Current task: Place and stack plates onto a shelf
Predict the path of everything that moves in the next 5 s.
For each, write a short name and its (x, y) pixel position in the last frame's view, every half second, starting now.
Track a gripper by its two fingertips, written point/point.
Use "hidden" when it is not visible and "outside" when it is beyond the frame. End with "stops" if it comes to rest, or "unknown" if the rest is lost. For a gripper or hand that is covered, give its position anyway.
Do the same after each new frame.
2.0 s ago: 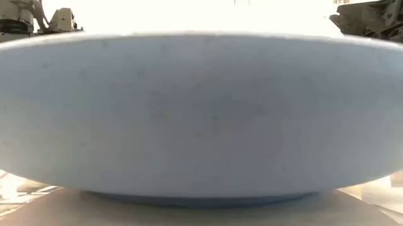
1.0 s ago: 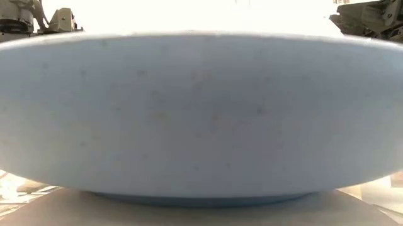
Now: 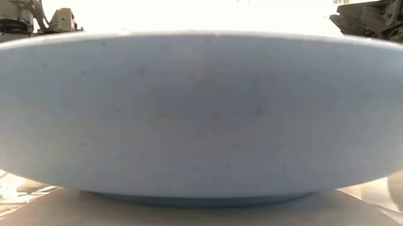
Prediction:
robot's right gripper: (338, 19)/(330, 24) outside/(332, 7) outside/(326, 4) (305, 3)/(302, 9) (272, 53)/(268, 54) (271, 95)/(263, 92) (271, 124)/(256, 114) (263, 148)/(252, 136) (258, 145)/(257, 144) (221, 76)/(221, 76) (193, 50)/(193, 50)

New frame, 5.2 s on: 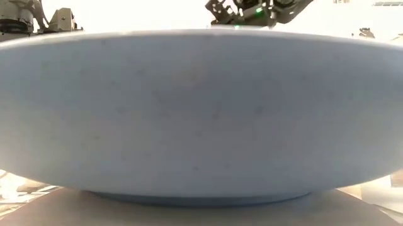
robot's left gripper: (120, 52)/(120, 48) (120, 52)/(120, 48) (120, 52)/(120, 48) (120, 52)/(120, 48) (120, 52)/(120, 48) (120, 52)/(120, 48) (120, 52)/(120, 48) (120, 52)/(120, 48) (120, 51)/(120, 47) (123, 55)/(124, 53) (109, 88)/(111, 89)
robot's right gripper: (192, 48)/(192, 48) (180, 79)/(180, 79) (175, 82)/(176, 80) (185, 44)/(186, 43) (235, 30)/(234, 31) (265, 42)/(263, 45) (285, 15)/(280, 20) outside/(279, 0) outside/(275, 2) stops

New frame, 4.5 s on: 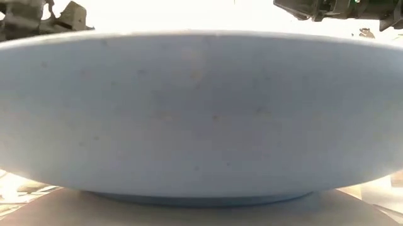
robot's left gripper: (123, 55)/(124, 53) (109, 88)/(111, 89) (94, 130)/(95, 133) (91, 128)/(96, 137) (88, 137)/(93, 148) (92, 141)/(93, 141) (117, 62)/(118, 62) (175, 47)/(175, 47) (177, 72)/(177, 73) (181, 56)/(181, 60) (162, 10)/(165, 9)
robot's right gripper: outside/(274, 2) outside/(274, 2) outside/(274, 2) outside/(274, 2) outside/(274, 2) outside/(274, 1) outside/(274, 0) outside (275, 0)/(273, 3) (273, 5)/(273, 7) (272, 23)/(273, 24)

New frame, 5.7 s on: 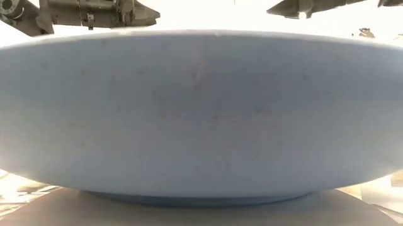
robot's left gripper: (156, 20)/(160, 13) (156, 21)/(160, 17) (158, 31)/(163, 27) (158, 31)/(163, 26) (158, 31)/(163, 26) (158, 31)/(163, 26) (158, 31)/(163, 25) (157, 23)/(161, 18) (151, 13)/(155, 7) (151, 16)/(155, 11) (153, 18)/(156, 11)
robot's right gripper: (268, 14)/(270, 15) (275, 57)/(277, 58) (289, 99)/(291, 98) (302, 126)/(305, 125) (313, 141)/(316, 138) (305, 131)/(305, 131) (275, 68)/(275, 68) (217, 45)/(217, 45) (185, 68)/(185, 68) (183, 54)/(186, 51) (222, 25)/(224, 26)

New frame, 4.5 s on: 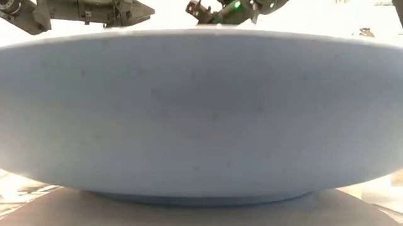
light blue plate: (203, 116) (203, 116) (203, 116) (203, 116) (203, 116) (203, 106) (203, 90) (203, 74) (192, 65) (174, 62) (177, 76)
robot's left gripper: (151, 16)/(155, 11) (153, 18)/(156, 11) (177, 14)/(179, 5) (188, 64)/(191, 53) (180, 115)/(182, 104) (167, 132)/(168, 118) (162, 157)/(161, 147) (183, 97)/(183, 96) (169, 47)/(169, 47) (151, 60)/(152, 59) (152, 58)/(156, 57)
robot's right gripper: (183, 54)/(186, 51) (222, 25)/(224, 26) (259, 33)/(262, 35) (271, 31)/(272, 34) stops

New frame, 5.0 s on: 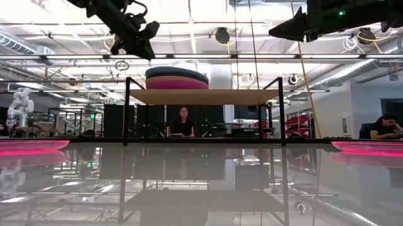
translucent pink plate: (382, 148) (382, 148) (382, 148) (382, 148) (382, 148) (382, 148) (382, 148) (385, 148) (383, 144) (346, 134) (303, 128)
robot's left gripper: (152, 58)/(156, 57) (156, 19)/(159, 16) (157, 18)/(159, 14) (159, 20)/(161, 16) (184, 21)/(186, 18) (187, 26)/(189, 23) (187, 26)/(189, 22) (186, 22)/(188, 18) (186, 22)/(188, 19) (186, 22)/(188, 19) (185, 16)/(187, 12)
robot's right gripper: (271, 32)/(273, 34) (271, 34)/(273, 36) (273, 42)/(274, 44) (269, 36)/(271, 43) (264, 49)/(265, 52) (317, 94)/(313, 98) (333, 122)/(329, 126) (337, 134)/(328, 137) (350, 140)/(344, 142) (333, 135)/(333, 135) (253, 62)/(253, 62)

